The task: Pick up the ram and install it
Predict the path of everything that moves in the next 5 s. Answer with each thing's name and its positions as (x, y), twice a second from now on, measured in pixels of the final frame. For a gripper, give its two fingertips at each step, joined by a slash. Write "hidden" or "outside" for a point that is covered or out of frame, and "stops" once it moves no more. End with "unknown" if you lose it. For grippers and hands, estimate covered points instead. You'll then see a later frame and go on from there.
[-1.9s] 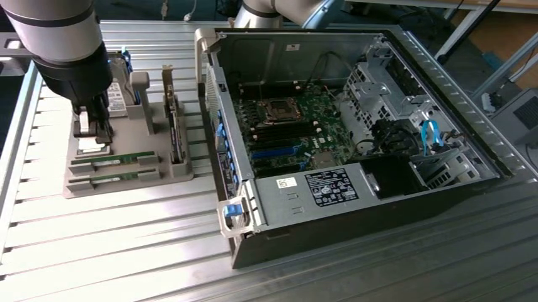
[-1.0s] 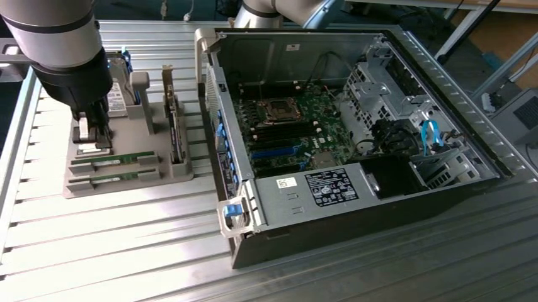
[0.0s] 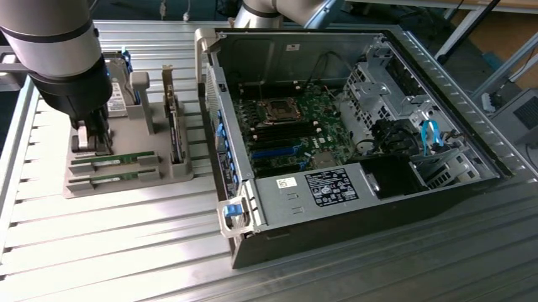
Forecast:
robot gripper: (103, 154)/(105, 145) (103, 157)/(105, 148) (103, 160)/(104, 150) (103, 161)/(105, 152) (105, 164)/(106, 155) (106, 166)/(108, 157) (107, 168)/(108, 159) (107, 169)/(108, 160) (107, 170)/(108, 161) stops

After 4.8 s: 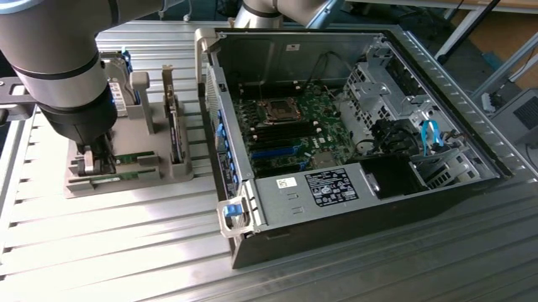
robot gripper: (107, 173)/(108, 164) (108, 174)/(109, 165) (109, 176)/(110, 167) (110, 177)/(112, 168) (113, 177)/(114, 168) (115, 177)/(116, 168) (118, 177)/(118, 168) stops

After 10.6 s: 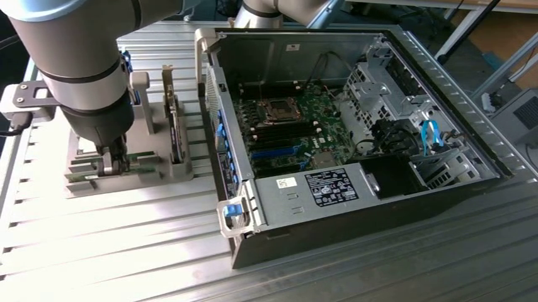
green RAM stick: (111, 172) (109, 168) (106, 164) (104, 159) (102, 155) (99, 149) (96, 143) (94, 138) (91, 132) (88, 128) (83, 120)
robot gripper: (119, 170)/(120, 168) (118, 166)/(119, 163) (116, 161)/(117, 159) (114, 156)/(115, 154) (113, 152)/(113, 149) (111, 146)/(112, 143) (109, 140)/(110, 137) (107, 134)/(108, 131) (105, 128)/(106, 125) (103, 124)/(104, 120) (99, 116)/(100, 112)

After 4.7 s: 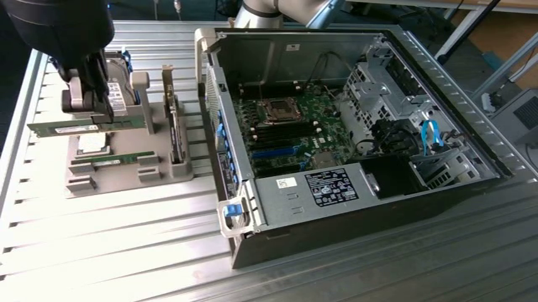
green RAM stick: (87, 126) (81, 115) (77, 108) (75, 105) (81, 104) (88, 104) (100, 103) (113, 102) (128, 101) (143, 100) (157, 99)
robot gripper: (102, 122)/(103, 119) (98, 111)/(98, 108) (95, 103)/(95, 100) (93, 101)/(94, 97) (99, 100)/(99, 97) (106, 100)/(107, 96) (116, 99)/(117, 95) (128, 98)/(129, 95) (145, 97)/(145, 94) (160, 96)/(161, 93) (175, 95)/(175, 92)

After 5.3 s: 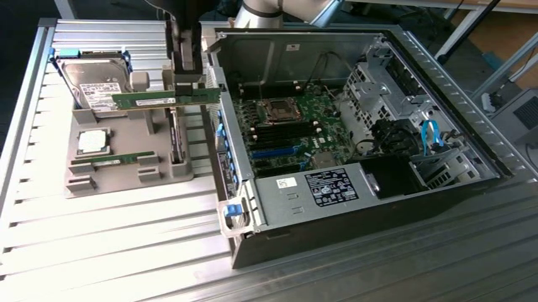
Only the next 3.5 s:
green RAM stick: (166, 99) (185, 98) (201, 97) (213, 96) (225, 95) (236, 94) (247, 93) (262, 92)
robot gripper: (184, 95)/(184, 91) (202, 94)/(202, 90) (218, 93)/(218, 89) (230, 92)/(230, 89) (242, 91)/(242, 88) (253, 90)/(253, 87) (264, 90)/(264, 86) (278, 89)/(278, 85)

